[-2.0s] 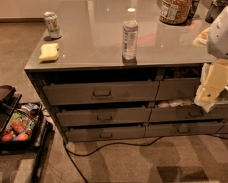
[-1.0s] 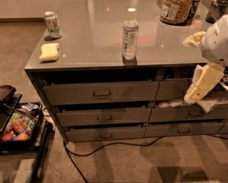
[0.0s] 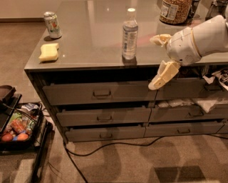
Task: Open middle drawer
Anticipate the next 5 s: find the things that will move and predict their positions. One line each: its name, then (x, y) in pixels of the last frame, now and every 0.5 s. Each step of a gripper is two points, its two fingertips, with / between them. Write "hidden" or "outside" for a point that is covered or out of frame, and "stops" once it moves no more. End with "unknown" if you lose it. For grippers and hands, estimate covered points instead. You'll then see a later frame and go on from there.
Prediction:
robot gripper: (151, 40)/(150, 88) (145, 51)/(146, 99) (137, 78)/(143, 125) (132, 98)/(142, 143) (133, 109)/(143, 152) (132, 108)/(142, 151) (130, 107)/(139, 147) (129, 106)/(138, 141) (130, 105)/(139, 140) (134, 108)/(140, 144) (134, 108)/(139, 144)

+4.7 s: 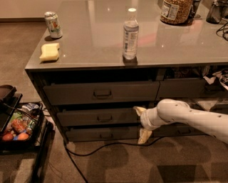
robot gripper: (134, 108)/(139, 143) (135, 108)/(140, 144) (135, 108)/(139, 142) (134, 106)/(138, 140) (131, 106)/(134, 138) (128, 107)/(132, 138) (128, 106)/(131, 137) (128, 104)/(130, 133) (128, 102)/(128, 130) (127, 103)/(127, 129) (126, 103)/(126, 130)

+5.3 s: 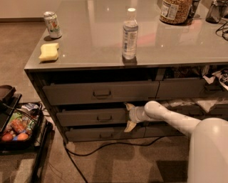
robot gripper: (125, 103)/(125, 132) (126, 103)/(124, 128) (124, 104)/(123, 125) (124, 105)/(123, 123) (123, 106)/(122, 120) (122, 107)/(121, 118) stops

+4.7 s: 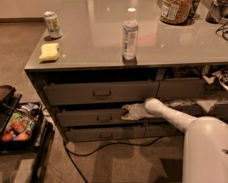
grey drawer with metal handle: (104, 117) (104, 117) (103, 118) (103, 119) (103, 119) (103, 122) (103, 123) stops
robot gripper: (122, 107)/(122, 118) (122, 107)/(122, 117) (123, 108)/(122, 118) (123, 110)/(122, 120) (123, 112)/(122, 122) (123, 115)/(122, 125) (123, 119)/(123, 129) (123, 122)/(123, 131) stops

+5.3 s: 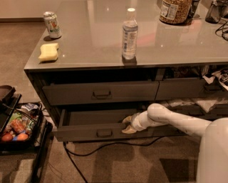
grey drawer with metal handle: (103, 125) (103, 125) (103, 127) (103, 127) (103, 128) (103, 131) (104, 133) (104, 138) (104, 140) stops
robot gripper: (123, 122)/(122, 131) (123, 123)/(122, 132) (123, 125)/(122, 135) (122, 126)/(122, 136) (122, 127)/(121, 137) (122, 133)/(121, 143) (121, 136)/(119, 149) (119, 147)/(117, 157) (118, 151)/(117, 161) (119, 152)/(117, 165) (120, 145)/(119, 172)

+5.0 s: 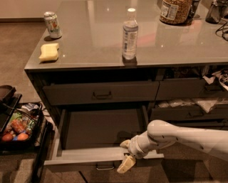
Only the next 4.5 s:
robot gripper: (120, 145)/(119, 172) (121, 140)/(120, 172) (122, 136)/(121, 173) (126, 129)/(126, 162) (126, 131)/(126, 148) (125, 138)/(125, 142) (125, 141)/(125, 143) (124, 143)/(124, 145) (121, 144)/(122, 146) (120, 145)/(120, 148)

